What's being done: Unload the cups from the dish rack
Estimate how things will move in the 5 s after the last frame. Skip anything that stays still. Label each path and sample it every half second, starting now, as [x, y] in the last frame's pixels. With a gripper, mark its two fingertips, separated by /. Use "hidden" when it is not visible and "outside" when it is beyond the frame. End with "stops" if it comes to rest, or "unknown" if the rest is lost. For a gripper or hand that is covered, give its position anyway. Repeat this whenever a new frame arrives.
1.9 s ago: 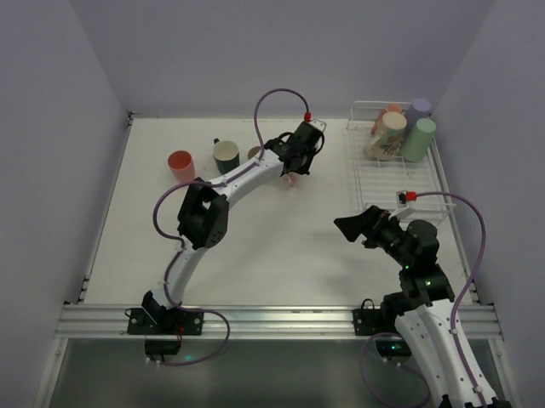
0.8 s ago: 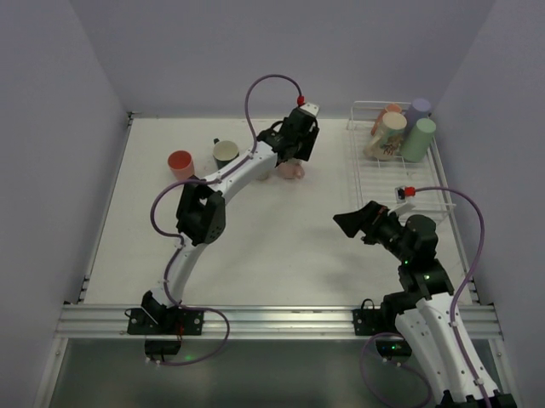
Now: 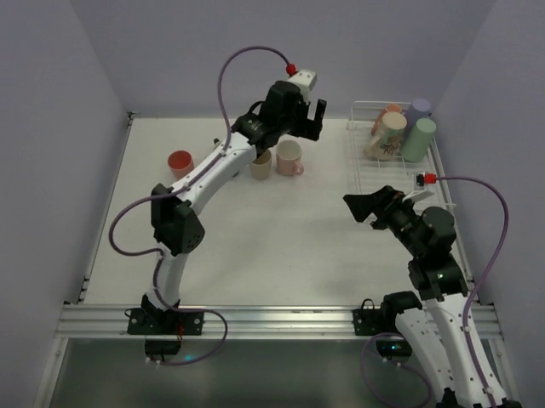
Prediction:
tall cream patterned mug: [386, 137] [386, 137] [386, 137] [386, 137] [386, 137] [385, 137] [386, 142] [386, 159] [384, 157] [376, 157] [370, 159]
robot's left gripper: [292, 118]/[321, 127] [217, 160]/[244, 178] [212, 211]/[239, 225] [216, 212]/[243, 227] [216, 210]/[242, 224] [214, 209]/[241, 222] [216, 209]/[242, 222] [247, 198]/[268, 209] [291, 184]/[307, 191] [314, 159]/[330, 165] [324, 156]/[339, 158]
robot's right gripper: [346, 195]/[365, 199] [375, 143]/[398, 154] [384, 115]/[412, 128] [379, 119]/[406, 129] [383, 119]/[410, 128] [381, 121]/[404, 129] [383, 124]/[407, 133] [395, 133]/[415, 149] [394, 145]/[405, 165] [392, 140]/[399, 159] [384, 144]/[386, 160]

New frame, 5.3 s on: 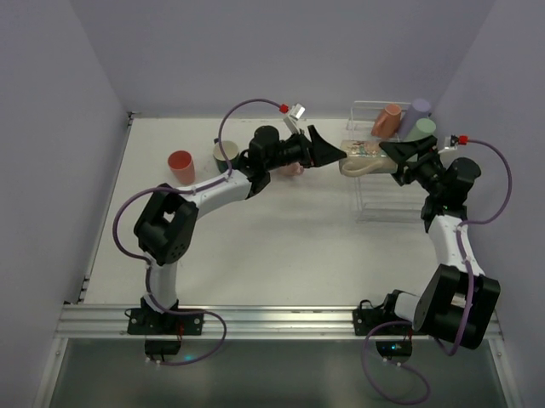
tall cream patterned mug: [367, 159] [363, 163] [360, 162] [354, 163] [340, 168] [305, 172] [246, 187] [205, 205] [201, 194] stops
robot's left gripper: [334, 155]/[345, 155] [340, 153]/[347, 152] [343, 156]/[346, 155] [338, 161]/[338, 161] [333, 165]/[333, 165] [300, 168]/[301, 169] [225, 195]/[227, 195] [212, 201]/[213, 201] [204, 188]/[215, 189] [190, 172]/[218, 176] [196, 166]/[224, 181]
robot's right gripper: [382, 143]/[383, 159] [376, 147]/[376, 161] [374, 146]/[373, 159] [367, 151]/[366, 164] [367, 152]/[365, 166] [367, 153]/[365, 167] [342, 165]/[349, 175] [334, 177]/[346, 183] [333, 180]/[346, 186] [337, 177]/[351, 185] [380, 136]/[398, 147]

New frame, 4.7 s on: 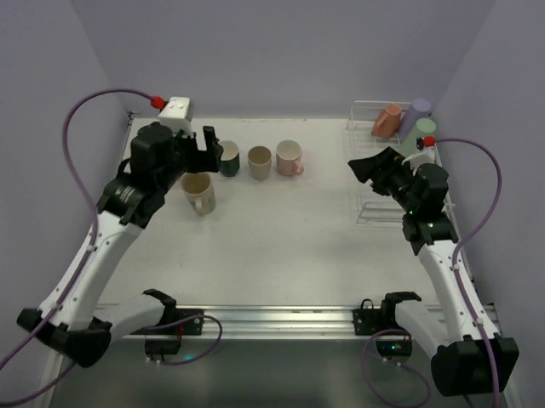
light green tumbler: [418, 140] [418, 140] [418, 140] [418, 140] [417, 140] [401, 145] [375, 151] [347, 165] [331, 179] [311, 169] [288, 148]
robot's left gripper: [189, 146]/[221, 150] [221, 200]/[244, 217] [216, 199]/[241, 219] [215, 198]/[241, 215] [215, 196]/[241, 213] [214, 196]/[241, 212] [251, 196]/[271, 209] [297, 190]/[313, 198] [305, 180]/[320, 187] [314, 181]/[315, 181] [286, 149]/[287, 149]
robot's right gripper: [351, 161]/[367, 170] [403, 123]/[427, 139] [411, 113]/[438, 128] [410, 124]/[435, 136] [418, 123]/[436, 132] [411, 128]/[428, 140] [391, 135]/[402, 149] [355, 157]/[359, 166] [342, 169]/[343, 176] [336, 167]/[336, 175] [333, 176]/[338, 184]

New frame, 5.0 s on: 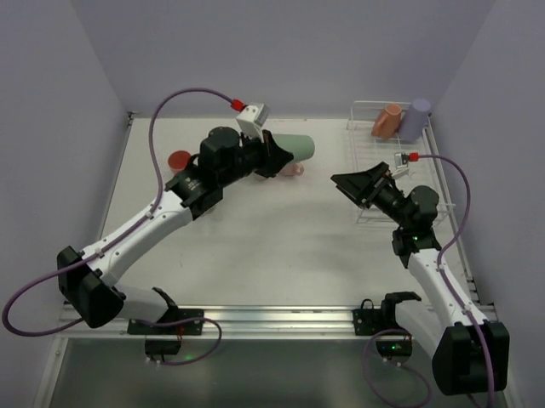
light green tumbler: [290, 149] [263, 133] [253, 135] [234, 182] [235, 206] stops
robot's left gripper: [289, 154]/[291, 155] [269, 134]/[270, 135] [260, 139]/[262, 140] [244, 191]/[246, 191] [246, 211]/[247, 212] [247, 210]/[249, 211] [229, 196]/[255, 211] [217, 145]/[251, 157] [205, 182]/[235, 195] [205, 180]/[236, 193] [208, 181]/[239, 192]
robot's right gripper: [333, 176]/[337, 184] [332, 184]/[341, 191] [331, 188]/[341, 194] [331, 188]/[341, 194] [331, 188]/[341, 194] [331, 188]/[342, 194] [331, 187]/[343, 194] [356, 137]/[375, 147] [406, 95]/[427, 108] [410, 91]/[434, 103] [412, 105]/[431, 114]

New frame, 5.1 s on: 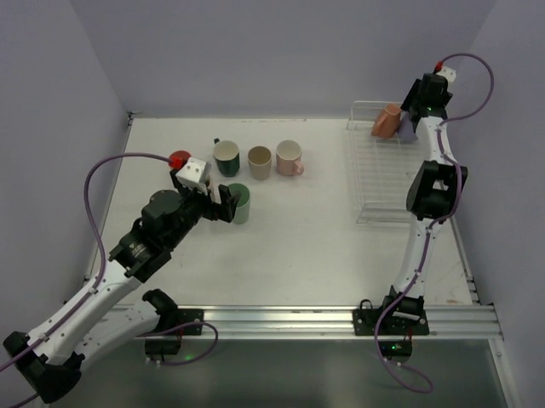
lavender tumbler: [414, 120] [415, 117] [368, 119] [317, 180] [307, 186] [295, 188] [283, 188] [274, 195] [274, 202] stops
robot's left gripper: [208, 181]/[239, 192] [211, 182]/[241, 194] [232, 184]/[258, 196] [272, 183]/[286, 190] [293, 192]/[300, 197] [294, 186]/[295, 186] [289, 188]/[291, 188] [284, 211]/[285, 212] [280, 215]/[282, 217] [271, 202]/[288, 215] [268, 154]/[299, 170]
robot's right gripper: [412, 105]/[430, 113] [414, 101]/[434, 110] [387, 99]/[404, 109] [330, 168]/[334, 172] [321, 175]/[321, 178] [314, 183]/[314, 188] [333, 190]/[348, 194] [338, 203]/[356, 208] [339, 204]/[357, 209] [338, 204]/[357, 209] [342, 191]/[362, 196]

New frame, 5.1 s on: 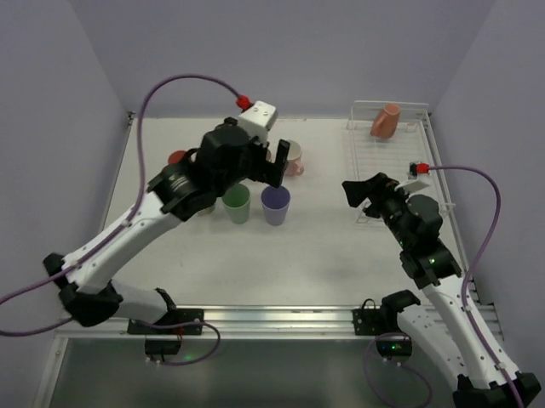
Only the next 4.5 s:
salmon orange mug: [385, 122] [385, 122] [385, 122] [385, 122] [385, 124] [384, 126] [376, 131] [343, 170] [330, 184] [326, 179]
robot's left gripper: [254, 148]/[287, 163] [213, 194]/[243, 210] [211, 192]/[242, 208] [210, 189]/[241, 203] [209, 188]/[240, 201] [210, 188]/[241, 201] [242, 188]/[266, 203] [295, 186]/[310, 195] [317, 183]/[327, 188] [326, 187]/[327, 188]
robot's right gripper: [345, 182]/[365, 189] [376, 122]/[401, 135] [388, 92]/[414, 104] [378, 106]/[402, 115] [376, 114]/[399, 123] [379, 119]/[400, 127] [378, 114]/[395, 128] [340, 158]/[344, 168] [330, 175]/[329, 182] [330, 175]/[326, 182]

